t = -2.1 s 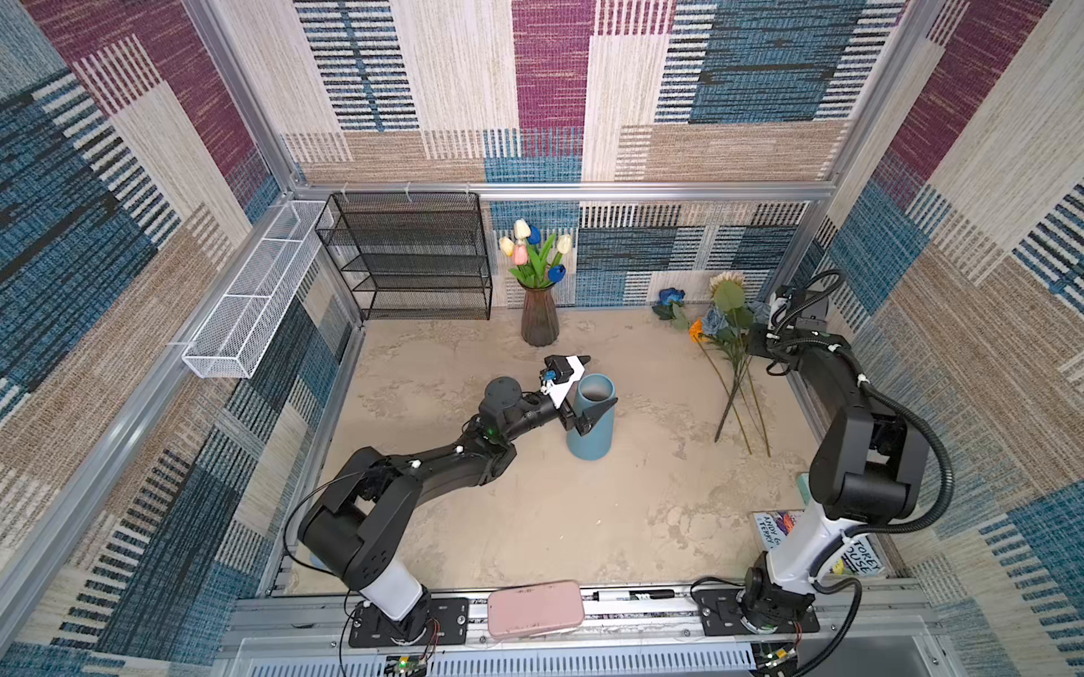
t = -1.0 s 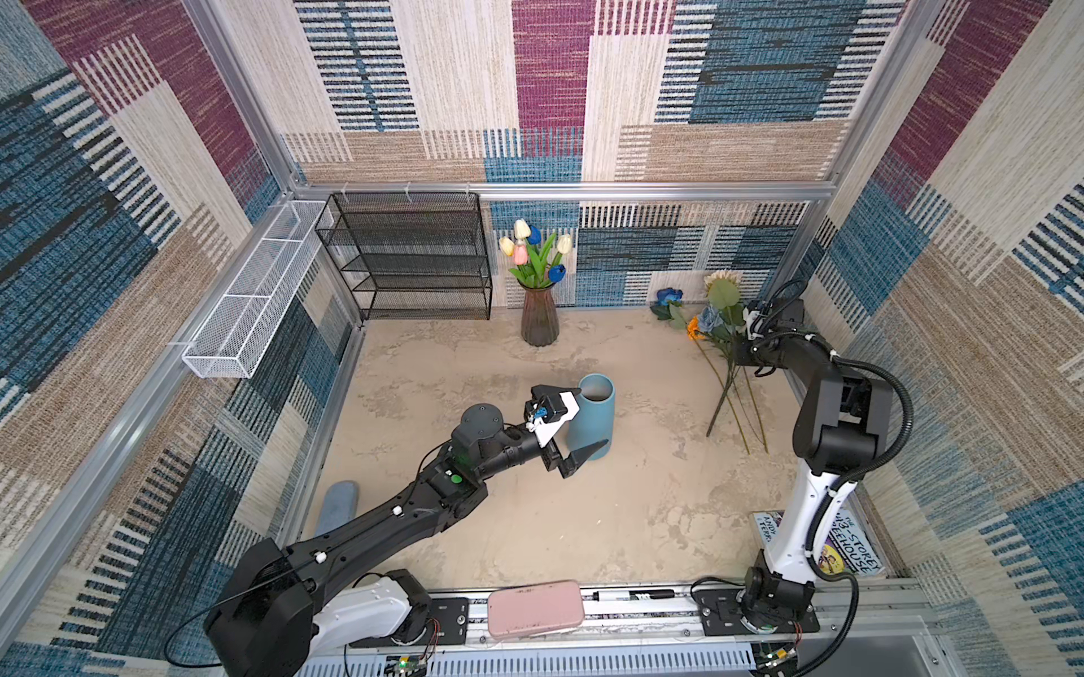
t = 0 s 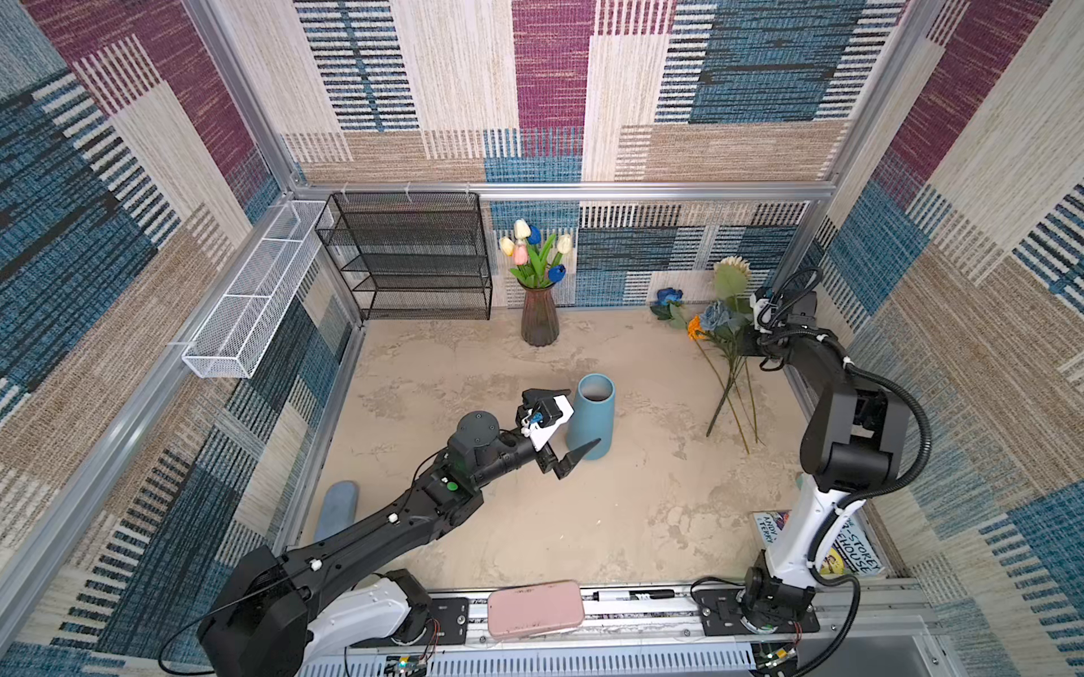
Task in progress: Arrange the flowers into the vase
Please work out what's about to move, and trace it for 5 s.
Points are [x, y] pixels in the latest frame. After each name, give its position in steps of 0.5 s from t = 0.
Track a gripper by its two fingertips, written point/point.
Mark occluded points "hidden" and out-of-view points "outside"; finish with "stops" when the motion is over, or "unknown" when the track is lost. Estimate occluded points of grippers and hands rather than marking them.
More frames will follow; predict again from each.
cream sunflower: [737, 323] [749, 281] [691, 230] [643, 194] [610, 223] [585, 247] [592, 217] [589, 225] [578, 270] [567, 315] [561, 324]
robot's right gripper: [743, 340]/[744, 340] [751, 304]/[752, 304] [681, 268]/[682, 267] [627, 270]/[627, 269] [605, 287]/[605, 286] [590, 323]/[591, 322] [596, 288]/[596, 287] [587, 306]/[588, 305] [586, 354]/[586, 353] [589, 373]/[589, 371] [589, 378]/[595, 368]

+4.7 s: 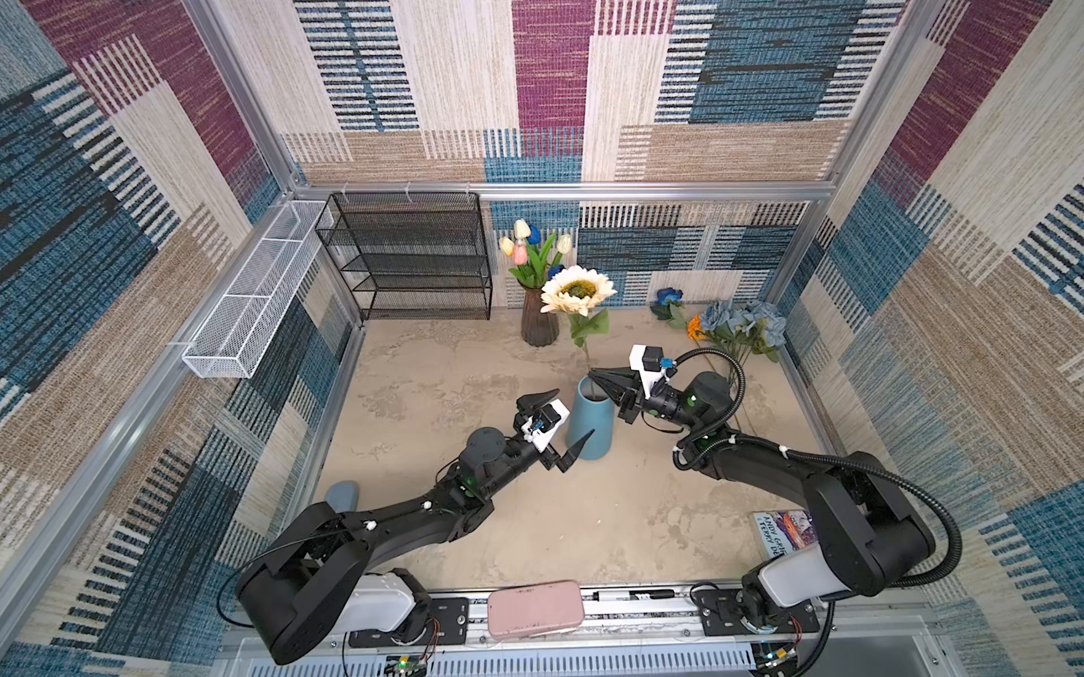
cream sunflower: [581, 316] [547, 328] [545, 318] stops
dark blue rose: [694, 345] [694, 345] [694, 345] [694, 345] [694, 345] [688, 345] [681, 344] [674, 327] [666, 287] [660, 240] [658, 185]
robot's right gripper: [589, 374]/[591, 371] [593, 376]/[602, 359] [643, 303]/[662, 293] [680, 324]/[693, 323] [698, 359]/[711, 359] [705, 367]/[722, 367] [704, 365]/[705, 364] [685, 354]/[686, 354] [671, 337]/[671, 337] [653, 308]/[654, 307] [635, 259]/[635, 258]

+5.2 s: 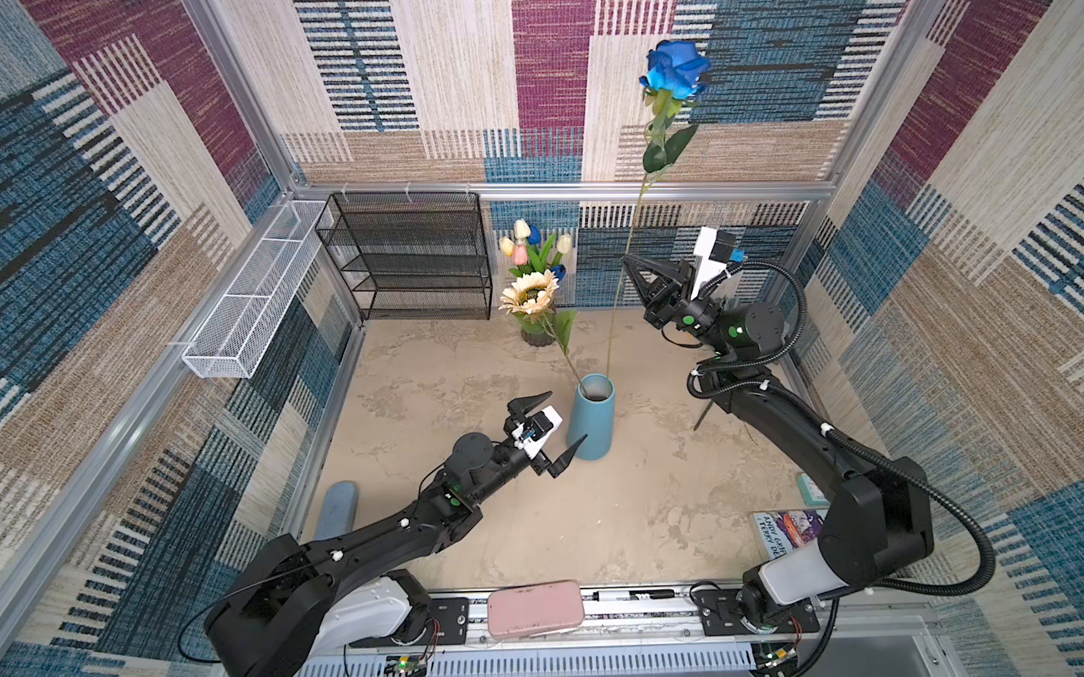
dark blue rose: [657, 162] [630, 188] [589, 254] [588, 272] [574, 301] [568, 299] stops
robot's left gripper: [552, 395]/[585, 435] [551, 396]/[583, 437] [553, 399]/[585, 439] [554, 398]/[586, 438] [556, 399]/[587, 438] [555, 398]/[587, 437] [547, 390]/[582, 432] [566, 397]/[591, 448] [580, 419]/[598, 468] stops
robot's right gripper: [625, 258]/[625, 257] [609, 273]/[609, 272] [592, 326]/[592, 325] [594, 347]/[595, 346] [594, 352]/[597, 346] [597, 347]/[602, 339] [630, 311]/[639, 303] [680, 301]/[692, 301] [735, 339]/[748, 344] [722, 364]/[734, 371] [719, 361]/[732, 369]

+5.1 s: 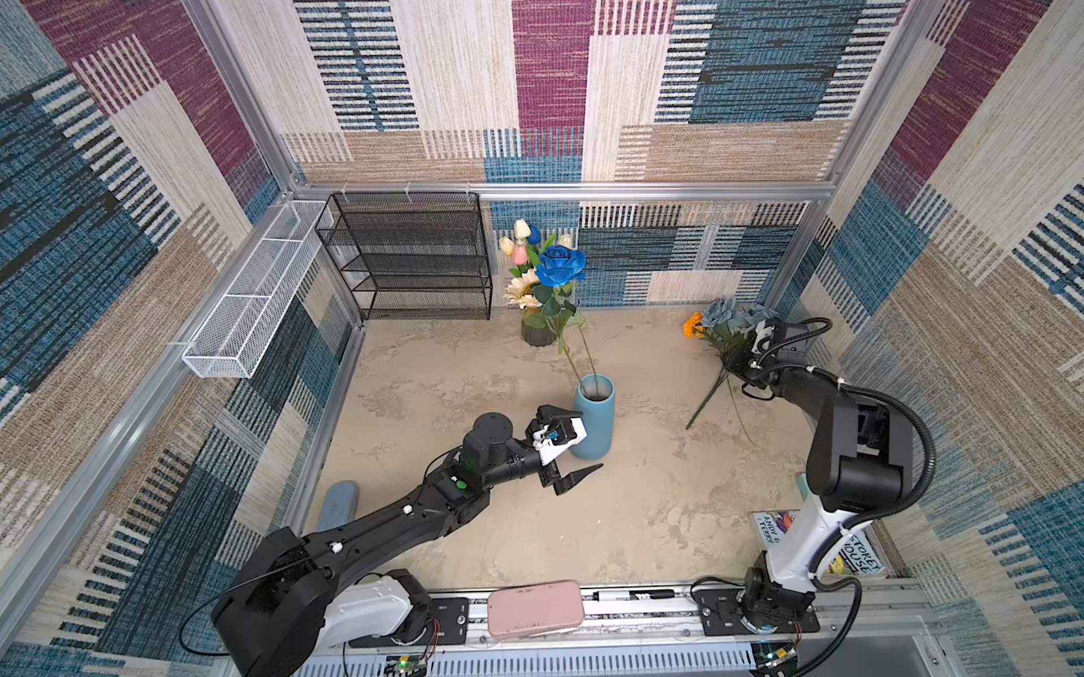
pale blue rose bouquet: [735, 344] [735, 344] [735, 342] [735, 342] [728, 340] [740, 327] [738, 290] [722, 231] [677, 213] [622, 237] [598, 264]
robot's right gripper: [723, 356]/[735, 364] [713, 381]/[726, 390] [704, 380]/[716, 390] [710, 379]/[716, 383] [716, 376]/[718, 378] [725, 359]/[727, 361] [729, 344]/[731, 345] [706, 308]/[709, 307] [658, 319]/[659, 317] [616, 336]/[618, 334] [604, 354]/[606, 352]

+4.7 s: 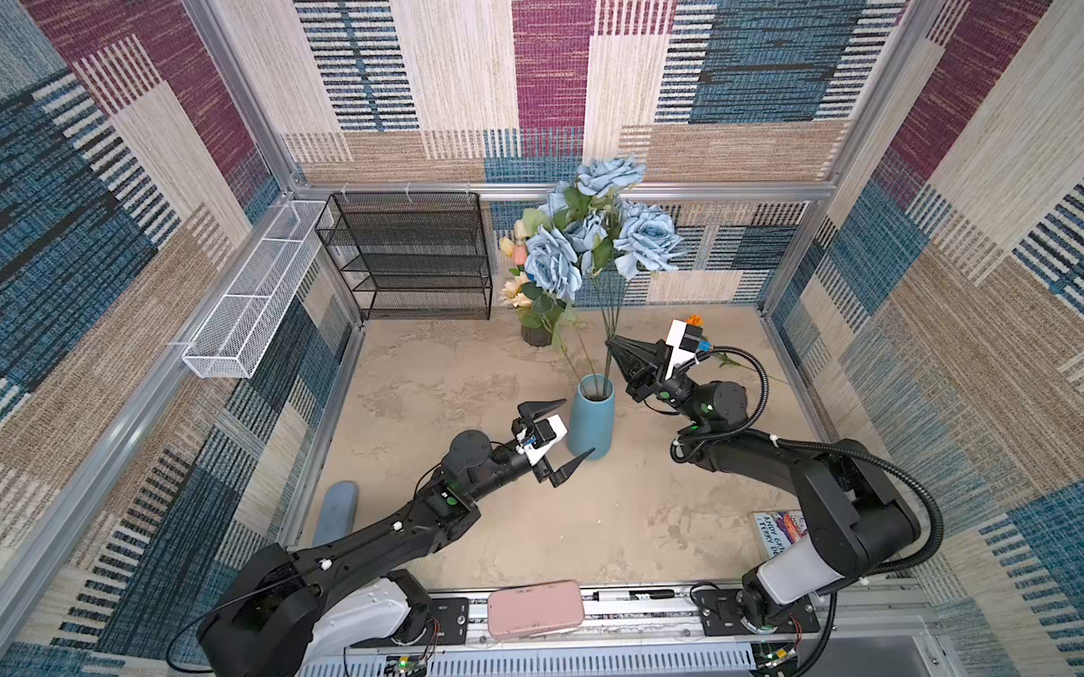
dark blue rose: [559, 301] [547, 304] [532, 308] [521, 310] [525, 301] stops
pale blue rose bouquet: [601, 249] [598, 281] [614, 343] [640, 317] [667, 321] [659, 325] [646, 335] [633, 345] stops
robot's right gripper: [608, 341]/[609, 338] [605, 361]/[606, 359] [612, 376]/[623, 355] [635, 378]/[658, 347] [612, 375]/[626, 350] [598, 386]/[611, 357] [625, 370]/[642, 336] [759, 263]/[779, 265] [718, 327]/[741, 327] [737, 367]/[759, 361] [734, 371]/[746, 366]

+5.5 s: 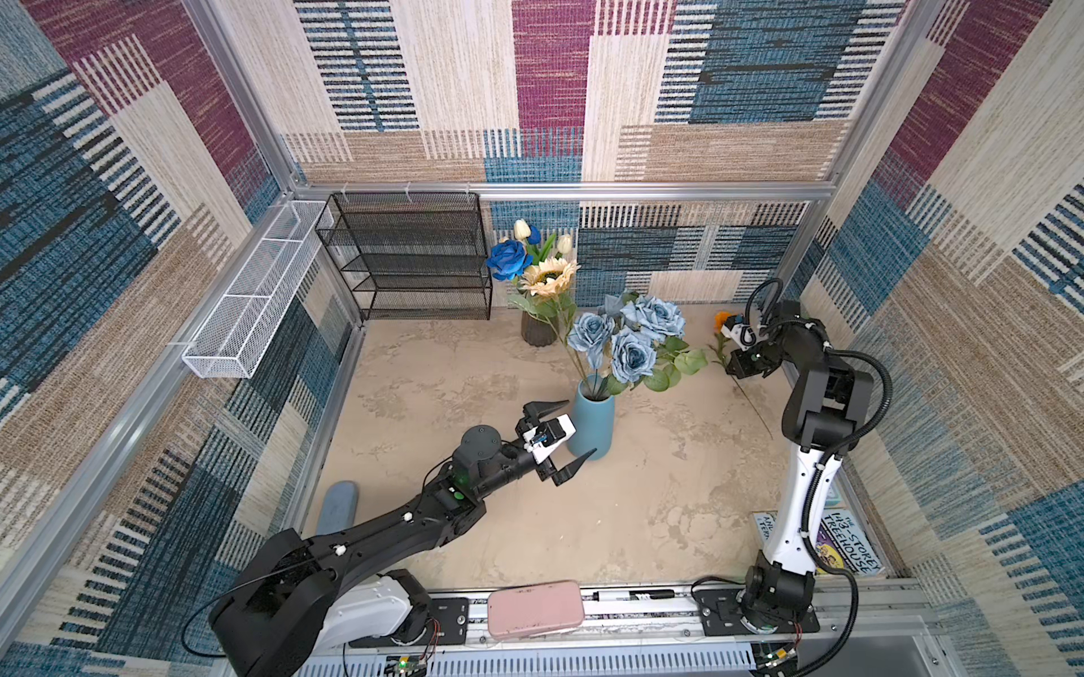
orange flower: [733, 352] [725, 337] [730, 294] [756, 269] [742, 305] [678, 333] [653, 298] [623, 294] [615, 312] [635, 340] [624, 324]
robot's left gripper: [569, 404]/[594, 449] [567, 403]/[593, 449] [566, 402]/[592, 448] [558, 385]/[589, 431] [539, 373]/[575, 414] [535, 380]/[571, 420] [535, 387]/[570, 426] stops
robot's right gripper: [727, 371]/[728, 371] [717, 350]/[718, 350] [714, 318]/[715, 318] [719, 315]/[720, 315] [695, 364]/[696, 362] [641, 393]/[641, 391] [607, 347]/[607, 345] [594, 333]/[595, 331] [587, 349]/[588, 347] [585, 365]/[594, 349] [579, 350]/[583, 343]

